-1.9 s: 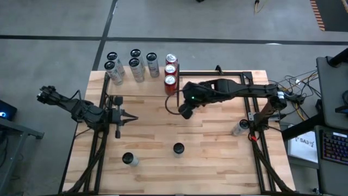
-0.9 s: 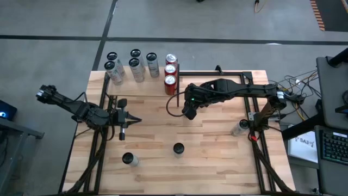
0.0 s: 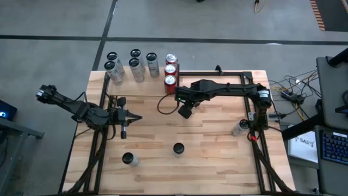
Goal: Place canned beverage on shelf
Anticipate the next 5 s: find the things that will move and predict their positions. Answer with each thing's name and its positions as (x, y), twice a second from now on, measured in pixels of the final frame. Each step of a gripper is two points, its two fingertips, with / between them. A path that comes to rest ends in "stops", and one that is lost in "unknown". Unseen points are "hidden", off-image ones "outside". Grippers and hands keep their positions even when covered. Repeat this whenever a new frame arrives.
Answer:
silver can with black lid: hidden hidden hidden (178, 112) (163, 113) (159, 117) (156, 119) (146, 106) (135, 91) (126, 86) (128, 87)
robot's left gripper: (142, 117)/(142, 117) (142, 117)/(142, 117) (143, 117)/(143, 117) (147, 118)/(147, 118) (149, 117)/(149, 119) (153, 113)/(155, 126) (156, 112)/(158, 126) (155, 109)/(158, 118) (132, 86)/(140, 93) (127, 84)/(133, 90) (130, 87)/(136, 93)
robot's right gripper: (186, 109)/(194, 99) (186, 110)/(192, 101) (188, 110)/(192, 103) (180, 114)/(183, 105) (167, 114)/(169, 104) (168, 119)/(166, 109) (164, 122)/(162, 111) (161, 122)/(159, 108) (153, 99)/(159, 83) (136, 93)/(143, 79) (133, 92)/(140, 78)

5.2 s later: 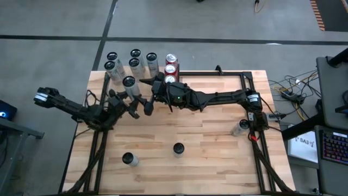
silver can with black lid: (132, 88) (141, 91) (147, 90) (154, 93) (157, 105) (159, 115) (157, 119) (156, 119) (156, 113) (139, 102) (131, 99)
robot's left gripper: (134, 88)/(140, 94) (144, 90)/(150, 97) (141, 88)/(152, 99) (139, 88)/(149, 98) (145, 111)/(144, 128) (151, 114)/(151, 129) (158, 116)/(158, 132) (160, 116)/(161, 129) (158, 111)/(160, 121) (142, 97)/(146, 107) (134, 94)/(138, 104)
robot's right gripper: (133, 94)/(139, 80) (134, 95)/(139, 83) (137, 94)/(141, 84) (148, 89)/(151, 79) (158, 113)/(156, 102) (154, 124)/(150, 114) (152, 127)/(149, 117) (152, 127)/(148, 117) (151, 122)/(148, 106) (150, 97)/(154, 80) (144, 101)/(148, 86)

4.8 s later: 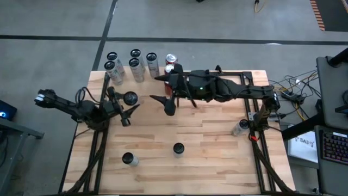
silver can with black lid: (132, 99) (130, 98) (129, 97) (131, 97) (133, 97) (137, 97) (139, 91) (140, 85) (137, 83) stops
robot's left gripper: (134, 93)/(139, 103) (132, 93)/(137, 103) (132, 92)/(136, 102) (133, 93)/(137, 102) (138, 96)/(142, 105) (139, 96)/(143, 106) (134, 91)/(140, 105) (119, 82)/(126, 96) (110, 79)/(116, 92) stops
robot's right gripper: (150, 96)/(154, 80) (137, 103)/(141, 87) (132, 105)/(135, 89) (129, 106)/(132, 90) (129, 105)/(132, 89) (130, 102)/(132, 90) (132, 95)/(135, 84) (135, 84)/(138, 74) (130, 83)/(134, 75) (129, 83)/(134, 75) (131, 81)/(137, 74)

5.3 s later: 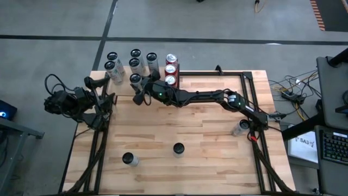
robot's right gripper: (131, 83)/(137, 76) (133, 80)/(139, 74) (131, 79)/(140, 70) (130, 76)/(138, 66) (143, 77)/(147, 73) (146, 78)/(146, 78) (143, 79)/(143, 79) (143, 74)/(143, 74) (141, 81)/(141, 81) (142, 76)/(142, 76) (139, 71)/(139, 71)

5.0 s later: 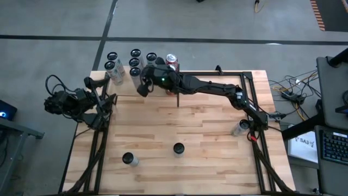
robot's left gripper: (110, 80)/(116, 94) (110, 80)/(116, 94) (110, 79)/(116, 94) (120, 85)/(125, 96) (131, 89)/(131, 89) (136, 75)/(136, 75) (134, 70)/(134, 70) (131, 72)/(131, 72) (130, 73)/(130, 73) (139, 79)/(139, 79) (142, 77)/(142, 77)
robot's right gripper: (139, 71)/(139, 71) (136, 73)/(136, 73) (135, 72)/(135, 72) (149, 67)/(149, 67) (164, 74)/(164, 74) (172, 82)/(172, 82) (173, 83)/(173, 83) stops

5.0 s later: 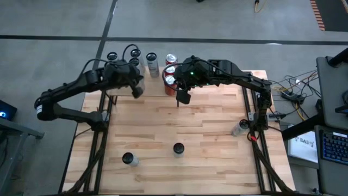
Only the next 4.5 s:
robot's left gripper: (142, 77)/(142, 77) (143, 77)/(143, 77) (131, 73)/(131, 73) stops
robot's right gripper: (175, 84)/(175, 84) (175, 84)/(175, 84) (174, 84)/(174, 84) (174, 87)/(174, 87) (174, 87)/(174, 87) (151, 87)/(151, 87) (138, 77)/(138, 77) (139, 73)/(139, 73) stops

